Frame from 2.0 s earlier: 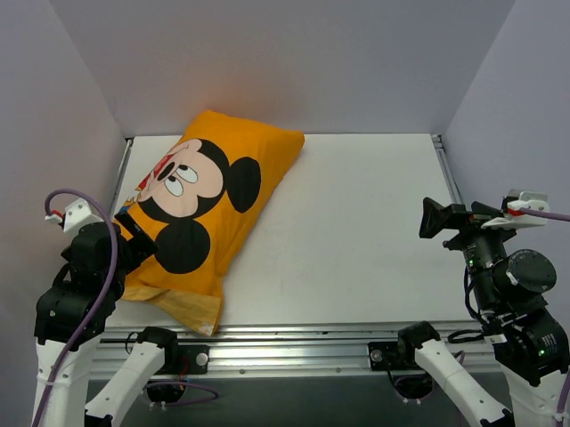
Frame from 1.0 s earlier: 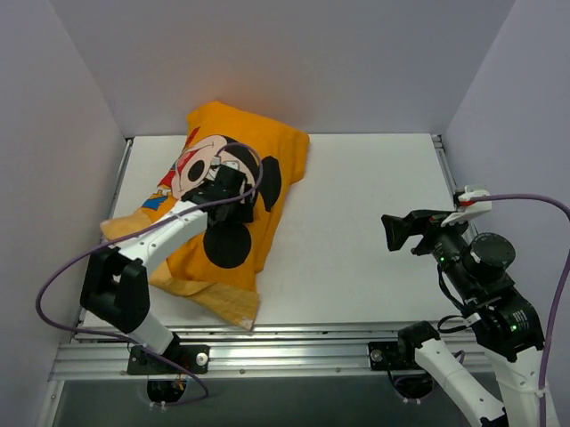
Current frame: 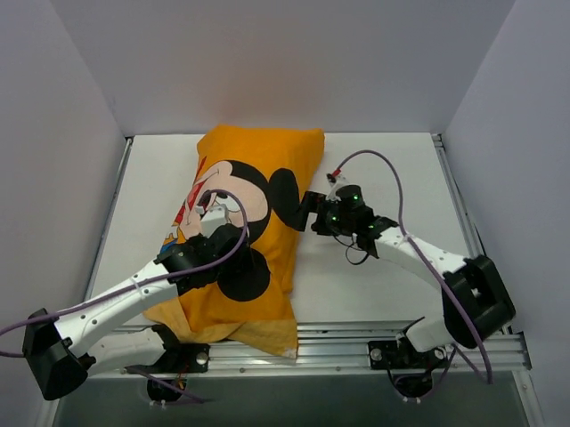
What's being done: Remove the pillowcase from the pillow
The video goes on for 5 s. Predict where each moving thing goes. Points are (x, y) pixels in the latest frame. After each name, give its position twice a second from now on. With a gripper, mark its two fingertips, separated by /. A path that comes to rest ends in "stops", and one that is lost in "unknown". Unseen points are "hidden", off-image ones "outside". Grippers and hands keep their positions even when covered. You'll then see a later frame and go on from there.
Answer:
orange Mickey Mouse pillowcase: (244, 236) (261, 234) (279, 229) (264, 256) (242, 275) (238, 258) (229, 222) (226, 221) stops
white pillow: hidden hidden (287, 222) (263, 240) (241, 251) (235, 239) (223, 212) hidden (223, 212) stops
robot's left gripper: (218, 265)/(248, 260) (224, 262)/(253, 255) (240, 205)/(269, 198) (182, 265)/(204, 250) (201, 257)/(230, 244) (208, 249)/(234, 235) (237, 243)/(266, 249) (265, 247)/(295, 257) (260, 253)/(280, 257) (265, 252)/(273, 254) (265, 251)/(271, 252)
robot's right gripper: (287, 224)/(311, 227) (267, 223)/(269, 223) (268, 161)/(270, 160) (221, 238)/(241, 218) (273, 245)/(301, 229) (283, 253)/(305, 248) (281, 190)/(309, 185) (319, 215)/(348, 214) (320, 250)/(344, 252) (303, 257)/(323, 258) (287, 263)/(295, 264)

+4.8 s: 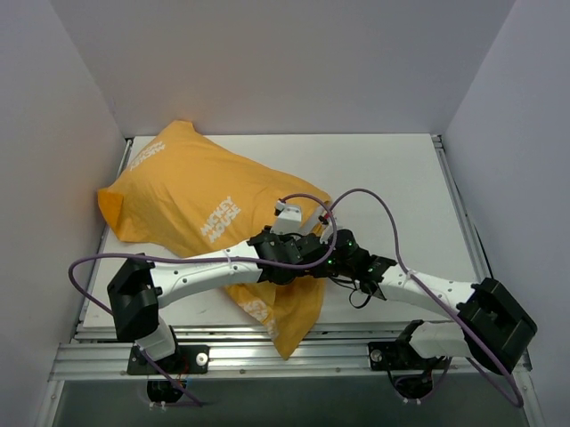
orange Mickey Mouse pillowcase: (225, 220) (223, 218) (223, 218) (224, 218) (224, 218) (216, 213) (217, 213) (217, 213) (216, 213) (215, 211) (230, 201)
white pillow: (223, 212) (220, 210) (220, 210) (220, 210) (220, 210) (216, 208) (216, 209) (216, 209) (216, 209) (214, 206) (228, 196)
robot's left gripper: (265, 252)/(273, 253) (263, 245)/(268, 245) (264, 248)/(269, 248) (264, 247)/(268, 247) (264, 247)/(267, 247) (238, 254)/(242, 253) (246, 266)/(250, 266) (251, 264)/(255, 264) (251, 267)/(255, 266) (250, 268)/(254, 268) (247, 273)/(250, 272)
robot's right gripper: (286, 265)/(303, 265) (297, 273)/(298, 273) (283, 246)/(295, 247) (285, 259)/(293, 260) (286, 261)/(294, 262) (292, 261)/(299, 262) (289, 241)/(306, 242) (283, 248)/(303, 250) (273, 249)/(294, 251) (269, 251)/(273, 251) (272, 207)/(274, 207)

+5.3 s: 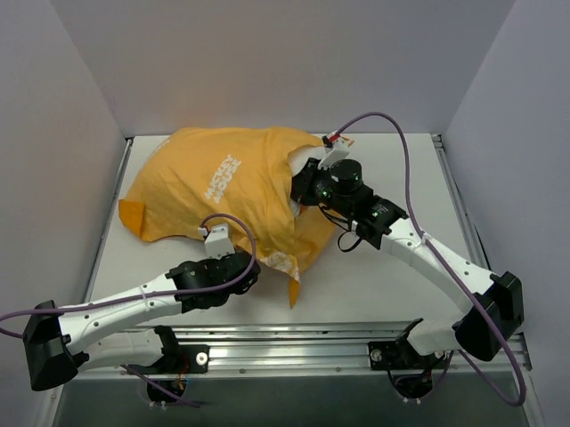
orange Mickey Mouse pillowcase: (238, 196) (236, 198) (232, 200) (234, 201) (256, 203) (262, 197) (264, 211) (267, 215) (288, 212) (337, 203) (337, 201)
white pillow: (235, 190) (234, 193) (230, 194) (232, 195) (254, 197) (260, 194) (261, 207) (265, 216) (285, 211) (335, 199) (334, 196)
robot's left gripper: (237, 277)/(241, 276) (263, 271)/(287, 269) (272, 266)/(296, 266) (264, 253)/(264, 253) (250, 256)/(250, 256) (258, 251)/(258, 251) (217, 267)/(241, 251) (219, 271)/(243, 255) (230, 240)/(257, 229) (218, 207)/(244, 195) (231, 269)/(252, 258)
robot's right gripper: (282, 185)/(285, 185) (281, 195)/(284, 195) (279, 199)/(282, 199) (278, 205)/(281, 205) (301, 216)/(303, 215) (292, 223)/(294, 223) (290, 251)/(310, 242) (320, 231)/(346, 226) (287, 280)/(304, 273) (275, 246)/(292, 242) (282, 234)/(300, 229)

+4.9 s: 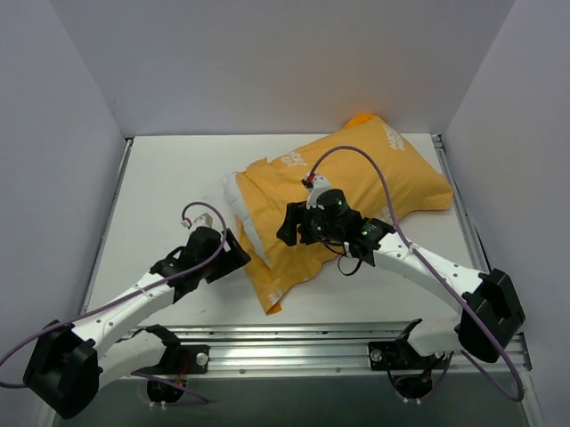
orange Mickey Mouse pillowcase: (337, 201) (338, 201) (339, 201) (342, 199) (342, 195) (336, 191) (326, 198) (319, 198) (319, 197) (230, 197) (193, 201)
white pillow: (334, 196) (335, 196) (336, 196) (338, 195) (338, 192) (322, 198) (298, 222) (296, 232) (295, 236) (260, 235) (237, 211)
robot's left gripper: (228, 268)/(249, 257) (248, 257)/(267, 248) (260, 250)/(281, 243) (285, 245)/(285, 245) (283, 241)/(283, 241) (263, 235)/(263, 235) (235, 264)/(235, 264) (223, 267)/(247, 261) (231, 241)/(256, 240) (253, 279)/(275, 281) (267, 247)/(292, 245)
robot's right gripper: (279, 234)/(297, 229) (290, 246)/(308, 241) (291, 246)/(309, 241) (290, 281)/(313, 274) (299, 270)/(303, 269) (346, 220)/(348, 220) (372, 214)/(373, 215) (357, 209)/(375, 219) (338, 212)/(358, 221) (278, 193)/(300, 194) (297, 197)/(328, 194)

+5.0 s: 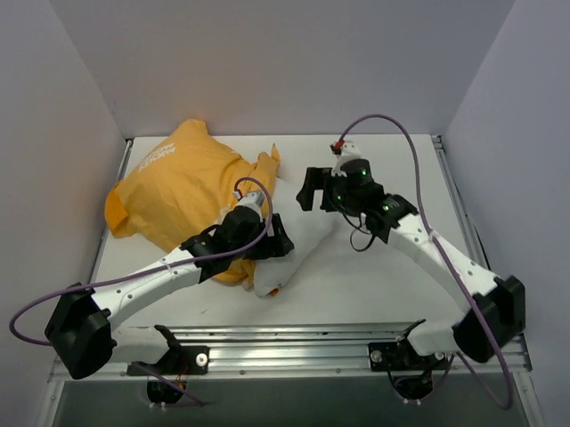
orange Mickey Mouse pillowcase: (193, 201) (194, 200) (195, 200) (195, 200) (197, 201) (197, 201) (211, 204) (237, 208) (244, 209) (231, 207) (216, 203)
white pillow: (237, 211) (236, 209) (234, 209) (233, 209) (236, 210) (236, 210) (256, 207) (284, 203) (294, 219) (279, 222) (263, 224)
robot's left gripper: (268, 247)/(292, 245) (241, 229)/(269, 224) (228, 268)/(255, 264) (236, 268)/(262, 265) (247, 263)/(267, 262) (254, 249)/(267, 247) (243, 244)/(243, 244) (220, 239)/(220, 239) (222, 236)/(224, 235) (213, 243)/(238, 236) (221, 246)/(245, 241)
robot's right gripper: (297, 197)/(328, 194) (303, 238)/(330, 237) (277, 248)/(299, 249) (284, 248)/(286, 248) (287, 244)/(289, 244) (287, 246)/(289, 246) (303, 230)/(306, 230) (348, 199)/(350, 199) (353, 226)/(356, 226) (323, 259)/(348, 253) (293, 249)/(319, 234)

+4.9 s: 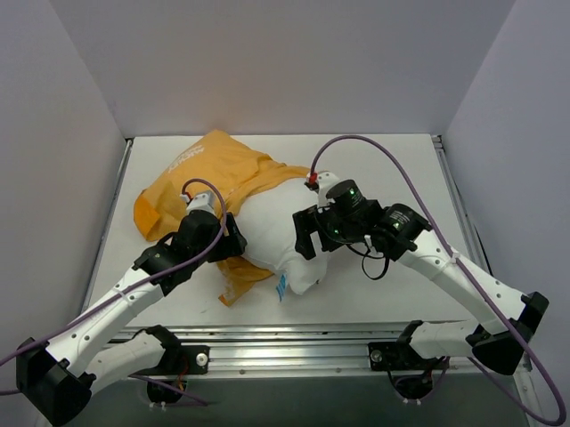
orange Mickey Mouse pillowcase: (216, 204) (216, 199) (223, 192) (226, 193) (227, 194) (225, 197) (223, 197) (224, 198) (239, 209) (243, 217) (236, 210)
white pillow: (262, 222) (266, 228) (260, 239) (262, 245) (263, 248) (256, 252) (254, 251) (257, 253) (282, 257) (306, 253) (308, 245)
robot's left gripper: (221, 246)/(245, 241) (225, 220)/(251, 215) (234, 201)/(260, 199) (226, 220)/(251, 216) (226, 221)/(252, 217) (234, 215)/(261, 215) (248, 207)/(275, 217) (271, 208)/(287, 218) (264, 185)/(264, 185) (250, 165)/(250, 165) (207, 183)/(234, 180)
robot's right gripper: (298, 247)/(325, 233) (295, 226)/(324, 213) (271, 262)/(294, 252) (306, 214)/(335, 212) (288, 234)/(311, 232) (284, 249)/(294, 247) (285, 250)/(287, 250) (289, 248)/(291, 247) (302, 246)/(304, 246) (336, 227)/(338, 226) (337, 215)/(340, 214)

